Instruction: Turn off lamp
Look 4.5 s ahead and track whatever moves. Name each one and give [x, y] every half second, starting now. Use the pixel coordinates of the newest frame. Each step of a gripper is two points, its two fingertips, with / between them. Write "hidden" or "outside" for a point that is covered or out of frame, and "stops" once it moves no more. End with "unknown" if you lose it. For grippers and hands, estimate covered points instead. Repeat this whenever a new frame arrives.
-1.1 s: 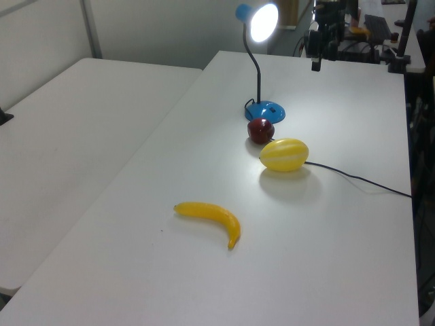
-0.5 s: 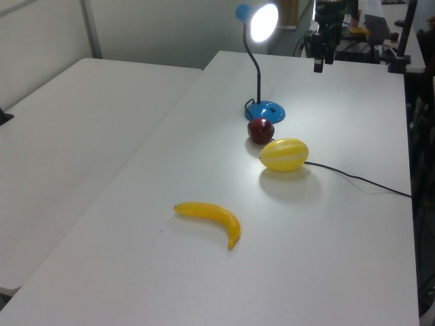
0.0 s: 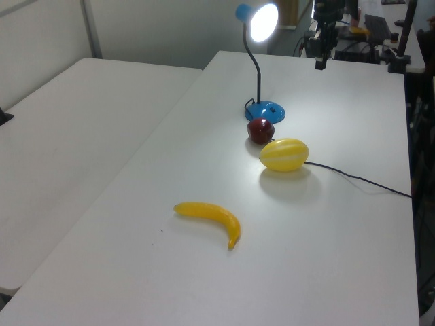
gripper: [321, 68]/[319, 70] [305, 66]/[305, 67] [289, 73]/[289, 73] [279, 86]/[278, 86] [274, 96]/[274, 96] [274, 104]/[273, 104] [275, 109]/[275, 109] [277, 111]/[276, 112] [283, 116]/[283, 117] [298, 100]/[296, 101]

